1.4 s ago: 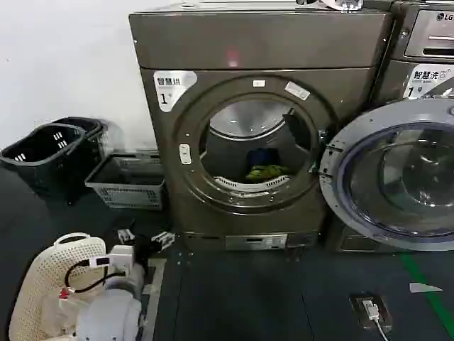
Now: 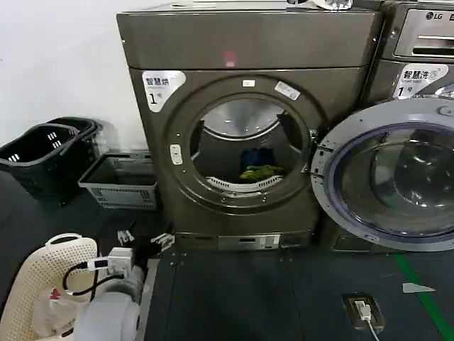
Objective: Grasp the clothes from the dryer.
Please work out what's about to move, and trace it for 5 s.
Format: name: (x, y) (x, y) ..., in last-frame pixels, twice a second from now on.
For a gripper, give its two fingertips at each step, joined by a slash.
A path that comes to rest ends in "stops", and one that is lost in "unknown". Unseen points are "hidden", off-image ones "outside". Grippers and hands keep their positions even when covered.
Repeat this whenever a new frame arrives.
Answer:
yellow-green garment: (261, 173) (254, 173) (248, 173) (243, 173) (231, 173) (223, 174) (215, 174) (214, 174) (214, 177) (214, 182) (215, 187)

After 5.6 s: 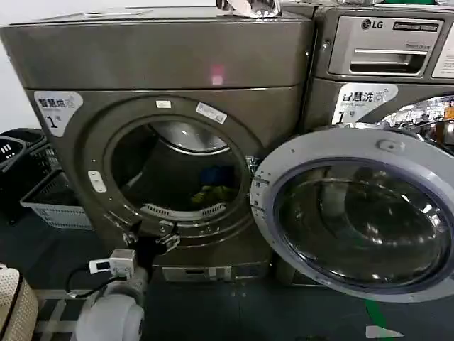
yellow-green garment: (215, 195) (214, 203) (214, 211) (213, 222) (212, 236) (212, 246) stops
robot gripper: (140, 221)/(177, 223) (139, 222)/(176, 224) (139, 222)/(175, 224) (139, 222)/(175, 225) (140, 222)/(176, 225) (141, 221)/(177, 224) (143, 217)/(178, 222) (161, 221)/(188, 230) (179, 226)/(198, 239) (194, 229)/(207, 244) (200, 231)/(214, 245)

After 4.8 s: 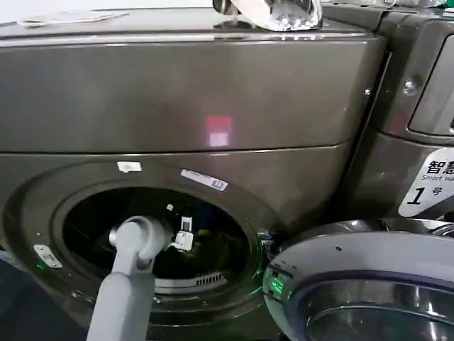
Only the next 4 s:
yellow-green garment: (212, 249) (212, 249) (212, 249) (212, 250) (211, 242) (211, 233) (208, 224) (197, 217) (186, 210)
robot gripper: (199, 230)/(213, 245) (200, 231)/(217, 246) (201, 234)/(219, 246) (204, 240)/(215, 247) (204, 233)/(212, 238) (203, 222)/(210, 227) (200, 212)/(205, 216) (188, 204)/(193, 207) (176, 195)/(181, 198)

